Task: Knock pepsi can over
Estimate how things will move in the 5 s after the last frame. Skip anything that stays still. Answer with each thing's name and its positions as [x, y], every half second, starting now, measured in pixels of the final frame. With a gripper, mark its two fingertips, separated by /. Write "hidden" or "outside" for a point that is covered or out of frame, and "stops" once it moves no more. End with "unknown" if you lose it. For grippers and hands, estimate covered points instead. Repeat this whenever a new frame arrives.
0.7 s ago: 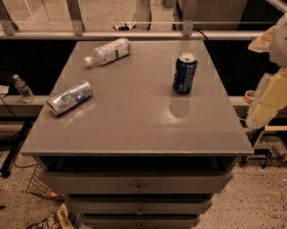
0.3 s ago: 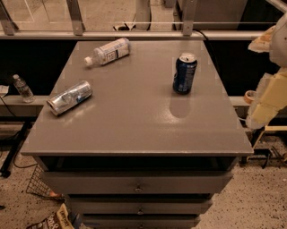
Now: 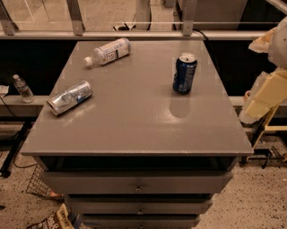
robot gripper: [243, 119]/[250, 47] [231, 104]/[253, 50] [226, 96]/[253, 49] [221, 93]/[250, 48] [211, 91]/[240, 52] [200, 89]/[230, 56] [191, 88]/[221, 59] [181, 87]/[210, 61] [174, 84]/[201, 61] [171, 81]/[193, 63] [175, 77]/[187, 67]

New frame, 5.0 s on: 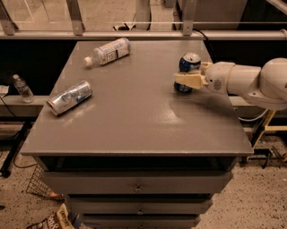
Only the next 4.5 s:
blue Pepsi can: [187, 73] [193, 64] [199, 55] [193, 62] [188, 68] [184, 74] [184, 77] [184, 79] [183, 80] [182, 81]
robot gripper: [175, 77]/[187, 67] [182, 72]/[191, 57] [188, 66]/[195, 47] [188, 73]/[188, 56] [187, 81]/[182, 64] [187, 87]/[178, 72] [187, 90]/[178, 76] [188, 91]/[178, 78] [188, 92]/[178, 78] [193, 95]/[172, 71]

